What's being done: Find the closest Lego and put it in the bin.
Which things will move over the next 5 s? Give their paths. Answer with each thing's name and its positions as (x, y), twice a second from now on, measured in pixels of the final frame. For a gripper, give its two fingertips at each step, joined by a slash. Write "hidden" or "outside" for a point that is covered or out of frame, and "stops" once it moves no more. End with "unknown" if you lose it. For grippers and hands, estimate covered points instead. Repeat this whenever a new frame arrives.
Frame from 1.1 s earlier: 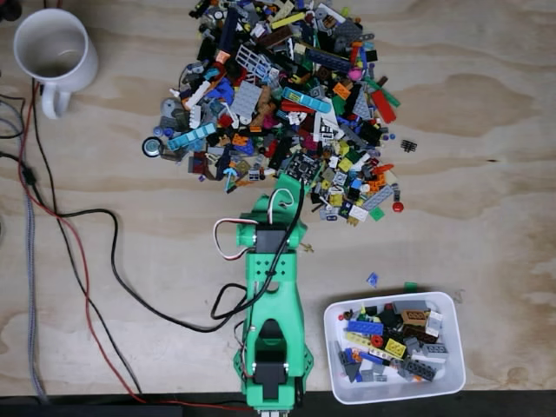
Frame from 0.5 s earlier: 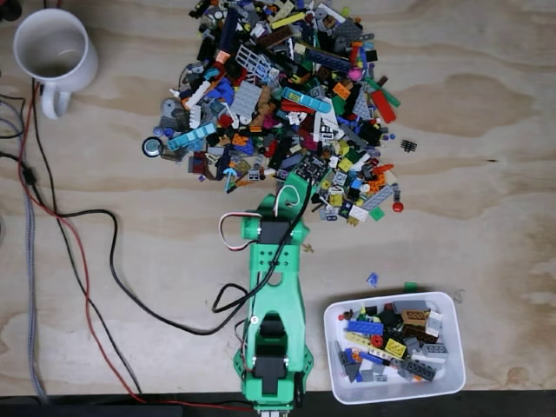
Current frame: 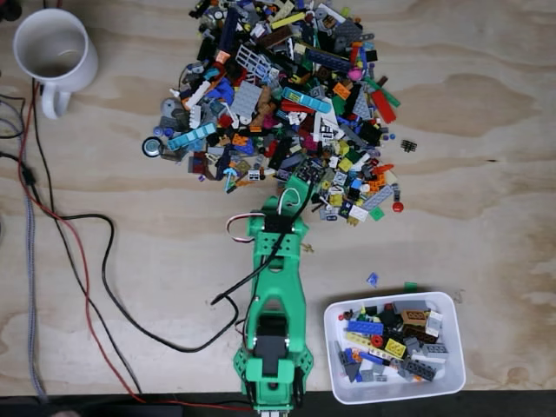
gripper: (279, 222)/(286, 228) (280, 204)/(287, 210) (282, 207)/(288, 213) (278, 212)/(283, 217) (279, 209)/(283, 213) (279, 215)/(282, 219) (283, 207)/(288, 214) (285, 205)/(286, 213) (283, 205)/(283, 213) (285, 207)/(286, 215) (289, 209)/(289, 213)

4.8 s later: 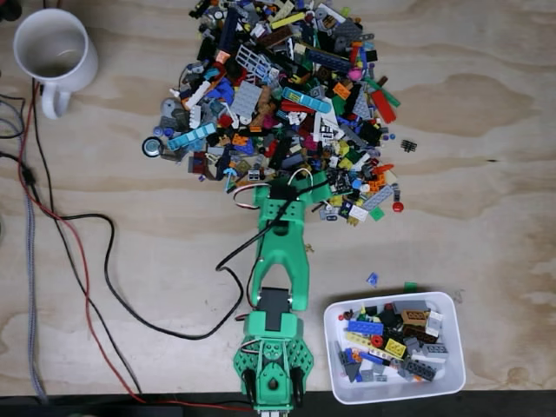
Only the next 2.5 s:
gripper: (287, 208)/(288, 215) (289, 211)/(289, 215) (323, 216)/(323, 221) (397, 307)/(396, 311) (405, 321)/(404, 334) (320, 228)/(329, 238)

